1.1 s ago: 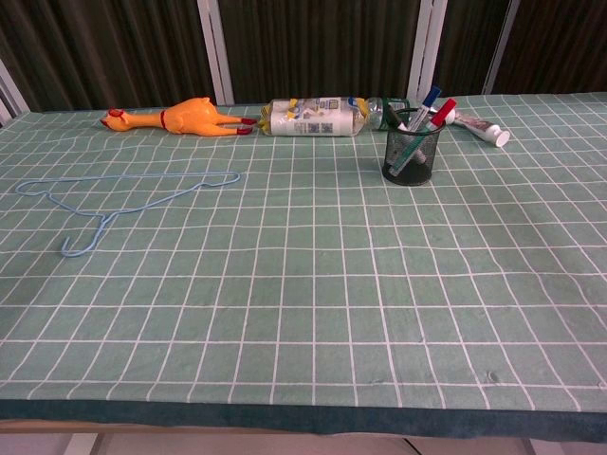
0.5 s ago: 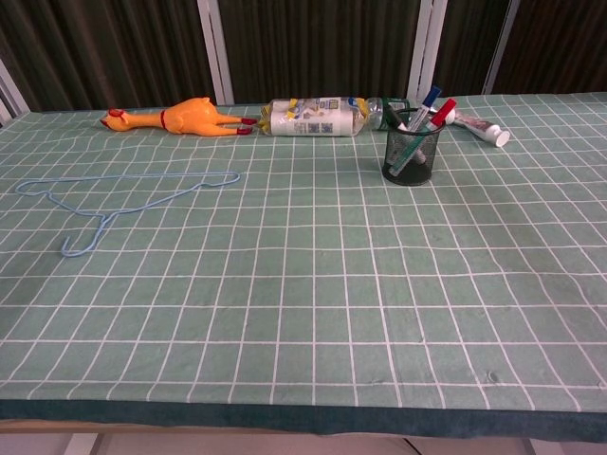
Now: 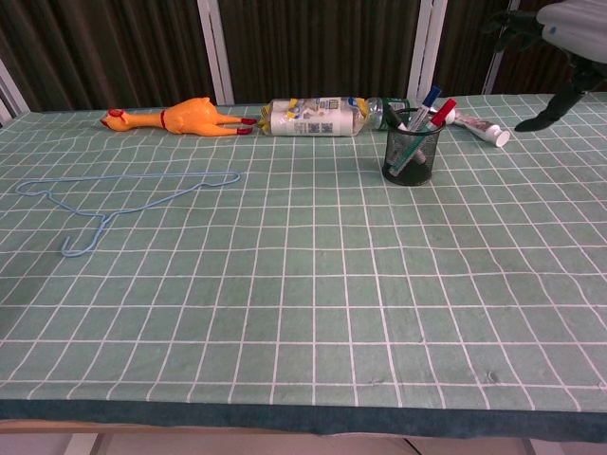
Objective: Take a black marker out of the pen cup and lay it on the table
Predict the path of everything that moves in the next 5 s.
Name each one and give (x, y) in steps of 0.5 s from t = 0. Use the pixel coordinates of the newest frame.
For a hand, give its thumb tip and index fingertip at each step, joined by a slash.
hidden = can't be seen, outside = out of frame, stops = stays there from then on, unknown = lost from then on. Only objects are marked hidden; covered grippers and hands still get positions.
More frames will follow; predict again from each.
white marker with black cap: (405, 134) (405, 134) (405, 134) (405, 134) (405, 134) (405, 134) (403, 134) (393, 118) (352, 83) (377, 131) (433, 200)
five-fingered robot hand: (516, 129)/(482, 30) (456, 113)/(450, 40) (417, 115)/(407, 64) (404, 122)/(397, 81) (395, 125)/(393, 101) (390, 125)/(386, 111) (388, 123)/(383, 109) (378, 103)/(369, 92) (343, 72)/(335, 59) (363, 122)/(354, 109) (408, 196)/(402, 185)

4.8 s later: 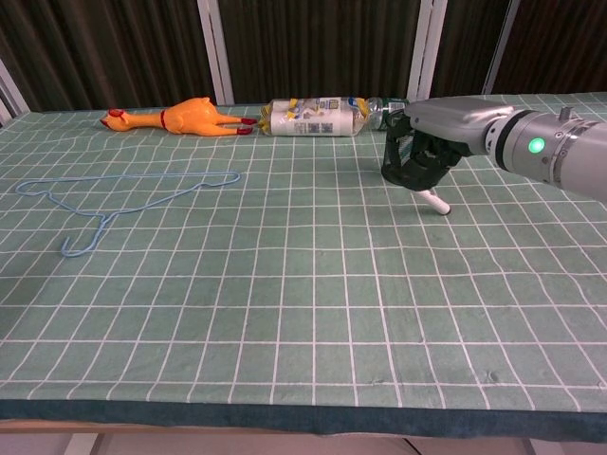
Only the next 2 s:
white marker with black cap: (420, 191) (451, 214) (445, 207) (440, 200) (440, 200)
five-fingered robot hand: (400, 181)/(392, 169) (420, 219)/(417, 209) (426, 227)/(411, 199) (435, 214)/(414, 152) (600, 116)/(583, 82)

